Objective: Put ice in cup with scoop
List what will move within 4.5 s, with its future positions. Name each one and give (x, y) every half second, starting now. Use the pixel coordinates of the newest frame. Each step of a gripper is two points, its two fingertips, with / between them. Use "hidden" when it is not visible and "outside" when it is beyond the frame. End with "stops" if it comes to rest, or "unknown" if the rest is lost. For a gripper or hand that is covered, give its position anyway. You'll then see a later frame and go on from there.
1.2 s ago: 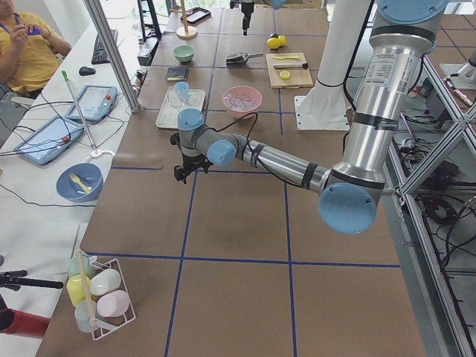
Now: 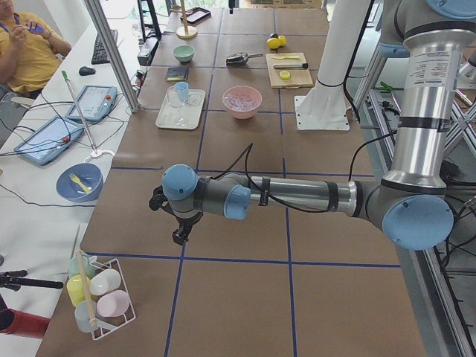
robot's left gripper: (186, 238)/(200, 215) (180, 237)/(193, 213) (184, 248)/(195, 223) (186, 244)/(196, 219) (184, 241)/(195, 216) (184, 241)/(195, 216) (184, 242)/(195, 217) (188, 248)/(197, 222) (189, 251)/(198, 225) (193, 251)/(201, 225)

